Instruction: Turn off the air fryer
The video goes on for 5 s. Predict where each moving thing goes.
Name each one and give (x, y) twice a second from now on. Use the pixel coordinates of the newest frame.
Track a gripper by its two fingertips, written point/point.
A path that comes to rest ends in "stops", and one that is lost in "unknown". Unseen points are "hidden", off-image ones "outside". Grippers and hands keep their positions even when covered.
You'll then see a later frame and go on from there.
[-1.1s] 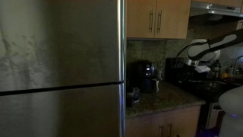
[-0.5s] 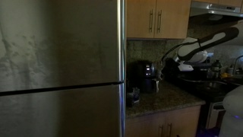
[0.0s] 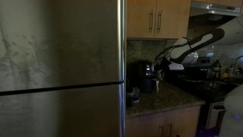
gripper: (161, 73)/(154, 73) (157, 73)/(149, 73) (154, 73)/(147, 73) (150, 71)/(143, 70) (151, 72)/(144, 72) (150, 71)/(143, 70) (150, 75)/(143, 74) (149, 76)/(142, 75) (146, 75)/(139, 74) (145, 71)/(138, 70) (149, 77)/(142, 77)

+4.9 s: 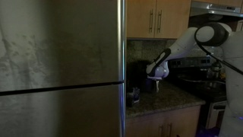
gripper: (148, 77)/(141, 76) (148, 75)/(141, 74) (147, 74)/(140, 73) (146, 74)/(139, 72) (146, 74)/(139, 72) (146, 73)/(139, 71) (146, 74)/(139, 72) (147, 75)/(140, 73) (146, 74)/(139, 72) stops

